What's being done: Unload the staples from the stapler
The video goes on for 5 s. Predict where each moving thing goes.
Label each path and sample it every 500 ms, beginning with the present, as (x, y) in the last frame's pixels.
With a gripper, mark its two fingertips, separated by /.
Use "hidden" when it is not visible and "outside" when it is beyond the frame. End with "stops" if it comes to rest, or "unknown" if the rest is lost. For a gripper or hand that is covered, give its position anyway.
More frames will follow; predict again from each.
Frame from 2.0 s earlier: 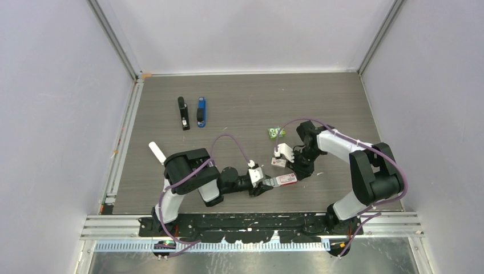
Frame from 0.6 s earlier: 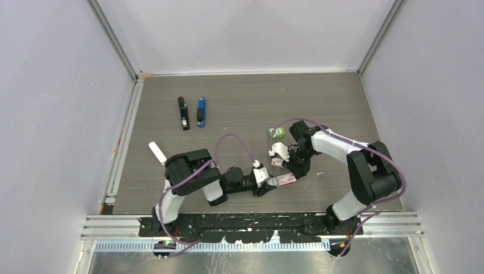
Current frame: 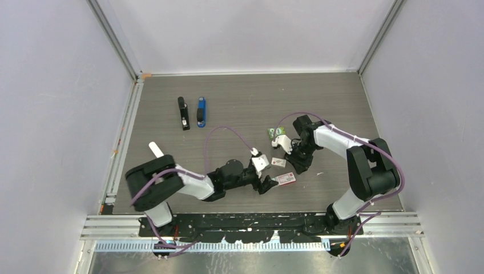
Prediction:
robot's left gripper: (271, 167)/(278, 182) (252, 181)/(258, 185) (256, 185)/(262, 185) (262, 183)/(265, 183) (264, 182)/(266, 182) stops
robot's right gripper: (298, 173)/(299, 170) (297, 174)/(298, 172) (298, 175)/(299, 173) (297, 175)/(299, 173) (296, 176)/(297, 174) (295, 179)/(296, 177) (293, 181)/(294, 179) (292, 182)/(293, 180) (296, 176)/(297, 174) (298, 185)/(298, 182) (296, 187)/(295, 185)

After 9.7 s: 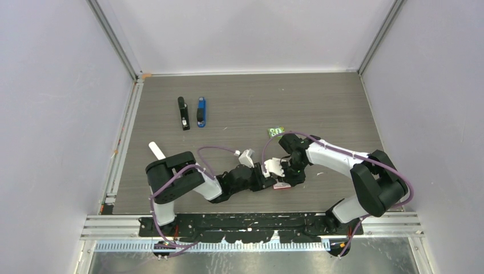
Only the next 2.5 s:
robot's left gripper: (273, 182)/(276, 181) (263, 181)/(269, 180) (215, 145)/(234, 152) (185, 125)/(209, 135) (178, 133)/(201, 145) (178, 136)/(200, 149)
robot's right gripper: (292, 186)/(291, 182) (294, 184)/(293, 179) (306, 152)/(316, 131) (317, 122)/(342, 110) (322, 125)/(348, 114) (322, 127)/(347, 117)

